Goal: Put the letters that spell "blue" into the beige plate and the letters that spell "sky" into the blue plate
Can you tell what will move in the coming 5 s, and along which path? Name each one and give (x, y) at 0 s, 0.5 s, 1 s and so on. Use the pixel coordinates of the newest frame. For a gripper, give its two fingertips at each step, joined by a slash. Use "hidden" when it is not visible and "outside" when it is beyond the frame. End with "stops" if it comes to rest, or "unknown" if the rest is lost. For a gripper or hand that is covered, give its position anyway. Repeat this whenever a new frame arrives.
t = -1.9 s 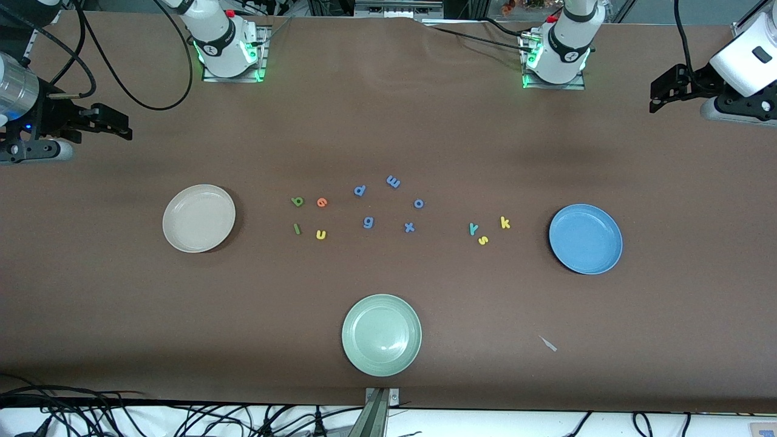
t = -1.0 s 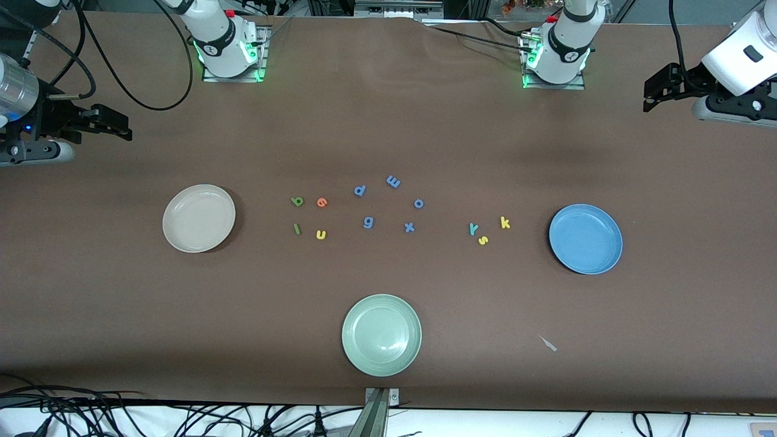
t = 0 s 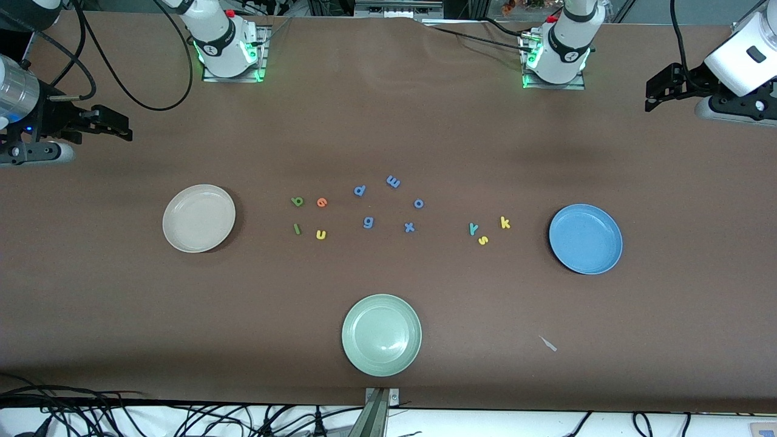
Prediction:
robot's right gripper: (84, 140)/(129, 137) (84, 140)/(129, 137) (84, 140)/(129, 137) (84, 139)/(129, 136) (84, 139)/(129, 136) (84, 139)/(129, 136) (84, 138)/(129, 136) (84, 138)/(130, 135) (84, 138)/(130, 135) (84, 138)/(129, 135) (106, 166)/(149, 162)

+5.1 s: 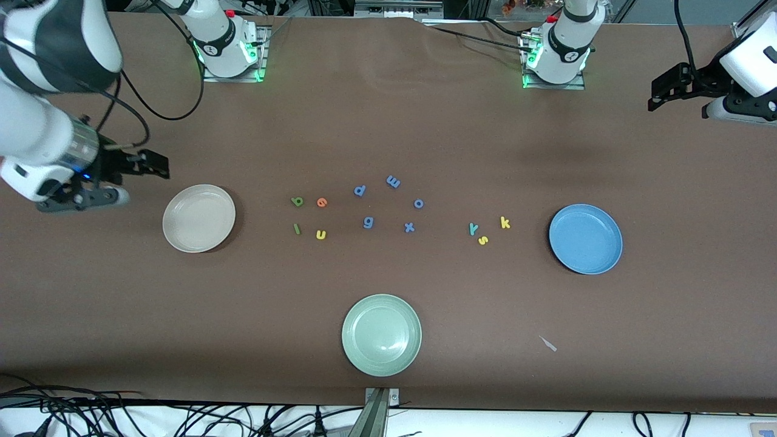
yellow letter k: (505, 222) (505, 222) (505, 222) (505, 222) (505, 222) (505, 222) hidden hidden hidden (566, 233) (563, 235)
robot's left gripper: (651, 106)/(700, 113) (644, 113)/(692, 121) (588, 178)/(628, 187) (540, 192)/(573, 202) (500, 213)/(531, 222) (500, 220)/(525, 226) (493, 215)/(517, 222) (501, 220)/(511, 223) (512, 227)/(520, 229) (569, 227)/(577, 230) (546, 222)/(569, 232)
robot's right gripper: (122, 180)/(165, 175) (201, 222)/(239, 215) (262, 222)/(298, 222) (295, 218)/(327, 220) (303, 210)/(333, 214) (309, 204)/(338, 209) (313, 203)/(332, 206) (318, 204)/(327, 205) (266, 208)/(277, 209) (201, 211)/(212, 210) (196, 209)/(206, 207)

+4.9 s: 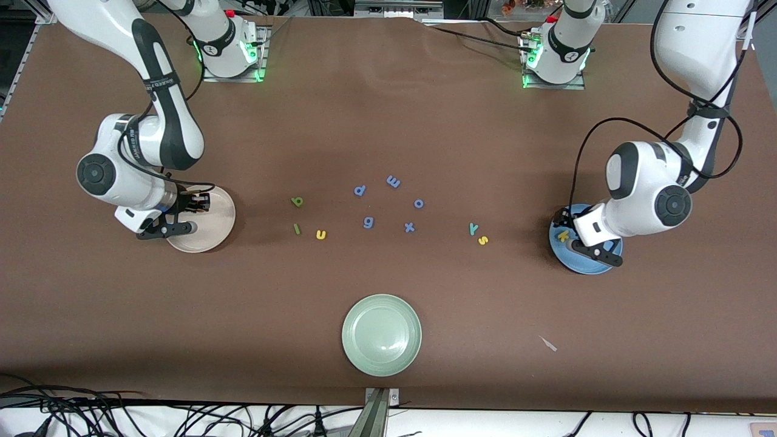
green letter b: (297, 202) (297, 202) (297, 202) (297, 202) hidden hidden hidden hidden (277, 206) (218, 207) (221, 214)
yellow letter s: (483, 240) (483, 240) hidden hidden hidden hidden hidden (578, 239) hidden (572, 233) (572, 233)
robot's left gripper: (555, 224)/(574, 232) (491, 226)/(516, 239) (473, 236)/(494, 248) (473, 237)/(489, 247) (473, 237)/(489, 247) (478, 239)/(485, 244) (502, 248)/(510, 253) (573, 233)/(580, 238) (548, 226)/(567, 240) (475, 221)/(491, 228) (468, 219)/(480, 223)
robot's right gripper: (196, 210)/(206, 209) (193, 211)/(218, 206) (250, 207)/(281, 202) (274, 201)/(303, 194) (282, 200)/(309, 192) (287, 202)/(305, 196) (294, 201)/(299, 199) (295, 201)/(299, 200) (274, 203)/(277, 202) (214, 202)/(217, 201) (190, 202)/(208, 200)

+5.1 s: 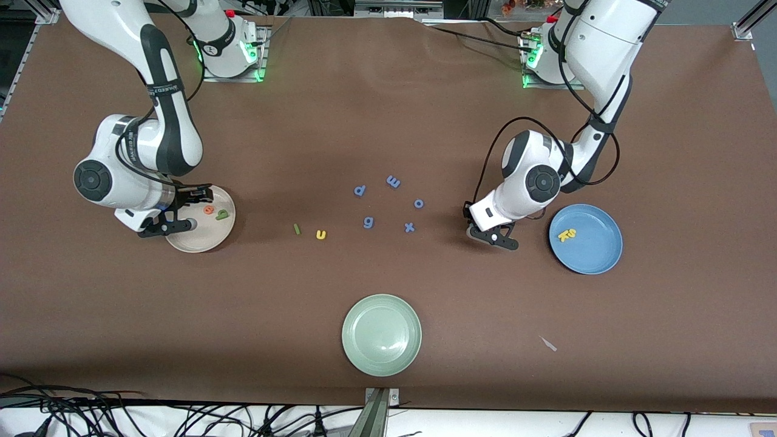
green letter l: (296, 228) (296, 228) hidden hidden hidden hidden hidden hidden hidden (215, 221) hidden
robot's left gripper: (468, 219)/(480, 223) (464, 219)/(478, 225) (465, 221)/(476, 225) (467, 222)/(475, 225) (519, 230)/(527, 233) (588, 223)/(598, 230) (593, 212)/(621, 232) (645, 150)/(689, 174) (640, 125)/(691, 136) stops
robot's right gripper: (189, 203)/(210, 200) (219, 216)/(250, 208) (269, 220)/(300, 214) (275, 224)/(306, 218) (279, 229)/(308, 223) (292, 227)/(302, 225) (292, 226)/(296, 226) (227, 220)/(230, 219) (199, 211)/(202, 210) (205, 216)/(229, 211) (261, 224)/(294, 220)

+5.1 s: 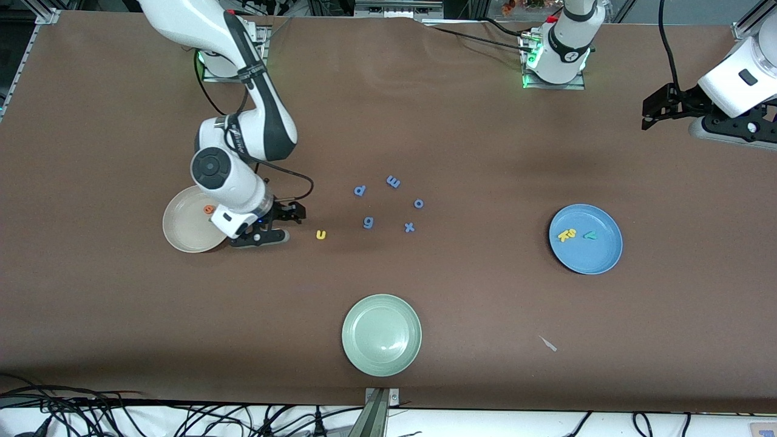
yellow letter u: (321, 234) (321, 234) (321, 234) (321, 234) (321, 234) (310, 233) (268, 227) (225, 220) (199, 222) hidden hidden
robot's right gripper: (265, 226)/(298, 221) (297, 233)/(328, 232) (301, 235)/(333, 234) (308, 234)/(336, 233) (319, 235)/(328, 235) (307, 230)/(315, 229) (243, 219)/(252, 217) (205, 208)/(214, 207) (189, 214)/(216, 210) (198, 213)/(231, 207) (201, 212)/(236, 208)

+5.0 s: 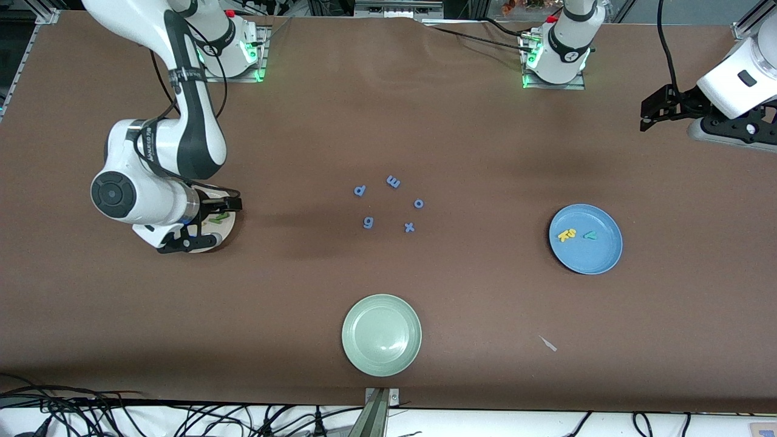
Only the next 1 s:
robot's right gripper: (201, 213)/(235, 208) (166, 190)/(204, 182) (96, 143)/(140, 137)

